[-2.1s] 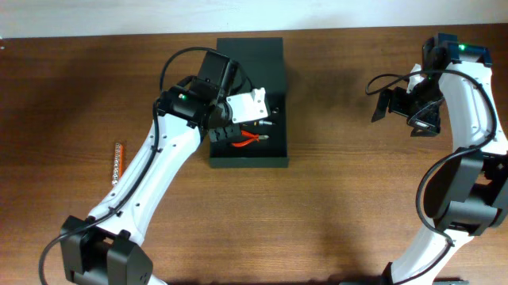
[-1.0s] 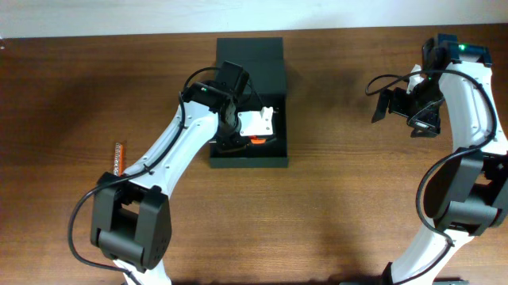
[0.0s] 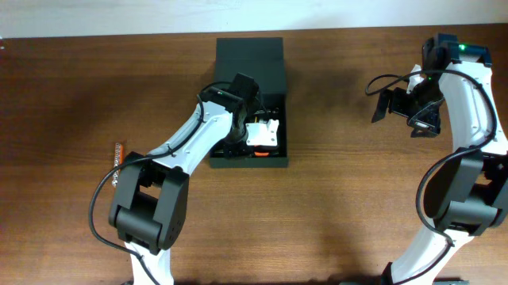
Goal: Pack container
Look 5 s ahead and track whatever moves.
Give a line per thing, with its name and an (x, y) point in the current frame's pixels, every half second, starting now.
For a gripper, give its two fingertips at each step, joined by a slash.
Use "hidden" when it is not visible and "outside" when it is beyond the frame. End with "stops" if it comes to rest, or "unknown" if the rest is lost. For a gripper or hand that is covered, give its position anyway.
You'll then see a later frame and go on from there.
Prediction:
orange socket rail: (118, 165) hidden hidden (118, 165) (118, 165) (118, 165) (118, 165) (118, 165) (118, 166) (118, 166) (141, 124)
robot's left gripper: (243, 146)/(244, 158) (239, 100)/(255, 134) (143, 110)/(175, 116) (101, 157)/(135, 153) (98, 162)/(129, 157) (101, 165)/(132, 161) (106, 170)/(131, 167) (102, 175)/(122, 172) (106, 170)/(121, 169) (113, 169)/(116, 169) (118, 136)/(121, 136)

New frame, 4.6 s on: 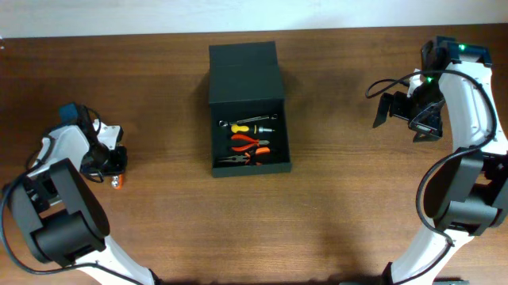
orange socket rail: (118, 166) (147, 113) (193, 91) (247, 104) (252, 116) (257, 111) (270, 104) (282, 112) (276, 123) (274, 134) (277, 136)
robot's left gripper: (115, 171)/(118, 170) (121, 119)/(125, 120) (219, 89)/(221, 92) (244, 108)/(244, 111) (244, 118)/(245, 121) (250, 117)/(252, 120) (269, 106)/(272, 107) (270, 123)/(273, 124) (273, 131)/(276, 131) (270, 140)/(274, 139) (274, 142)/(278, 141)

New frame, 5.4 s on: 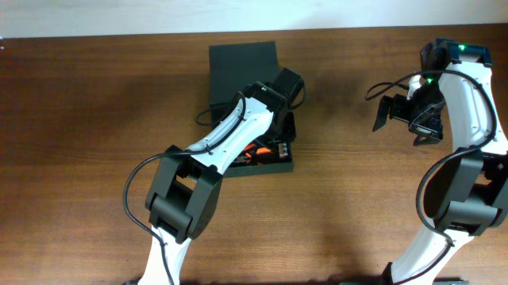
dark green lidded box: (250, 110) (250, 110) (250, 110) (250, 110) (250, 110) (250, 110) (250, 110) (250, 110) (251, 107) (251, 99) (250, 95)
robot's left gripper: (268, 142)/(285, 140) (266, 135)/(273, 134) (197, 48)/(206, 48) (169, 55)/(169, 55) (193, 78)/(193, 78) (196, 96)/(196, 96) (198, 99)/(198, 99) (214, 104)/(214, 104) (218, 90)/(218, 90) (219, 86)/(219, 86) (222, 75)/(222, 75)
robot's right gripper: (375, 130)/(412, 143) (375, 130)/(412, 143) (367, 115)/(384, 124) (350, 76)/(350, 76) (325, 89)/(325, 89) (310, 91)/(310, 91) (299, 95)/(299, 95) (295, 103)/(295, 103) (285, 92)/(285, 92) (284, 89)/(284, 89) (280, 79)/(280, 79)

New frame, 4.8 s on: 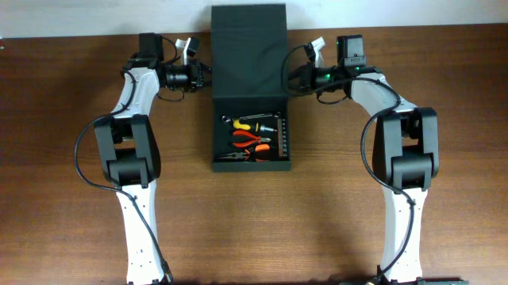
dark green lidded box: (251, 89) (249, 105) (248, 122) (247, 133) (248, 137) stops
robot's left gripper: (222, 77)/(222, 77) (220, 64)/(220, 64) (217, 67)/(217, 67) (212, 60)/(212, 60) (182, 66)/(185, 67) (115, 84)/(140, 82) (72, 92)/(122, 82) stops
robot's right gripper: (280, 81)/(280, 81) (281, 71)/(281, 71) (279, 78)/(279, 78) (316, 51)/(316, 51) (324, 58)/(325, 58) (394, 65)/(394, 65) (416, 81)/(417, 81) (409, 84)/(409, 84) (393, 85)/(422, 92) (387, 84)/(427, 94) (387, 84)/(427, 94)

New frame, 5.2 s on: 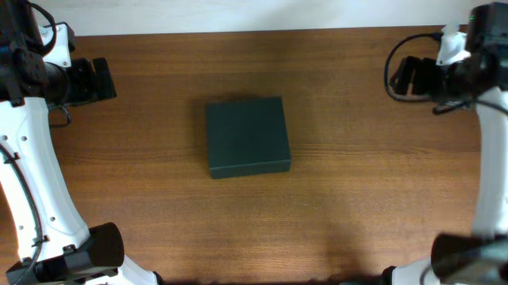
robot's left gripper: (71, 94)/(121, 83) (70, 94)/(120, 83) (70, 94)/(120, 83) (70, 94)/(120, 83) (70, 94)/(120, 83) (70, 94)/(120, 83) (82, 105)/(136, 98) (99, 117)/(161, 122) (132, 162)/(179, 166) (139, 177)/(183, 180) (143, 181)/(185, 185)
robot's right gripper: (394, 81)/(436, 90) (408, 99)/(463, 100) (368, 179)/(410, 179) (364, 181)/(405, 182) stops

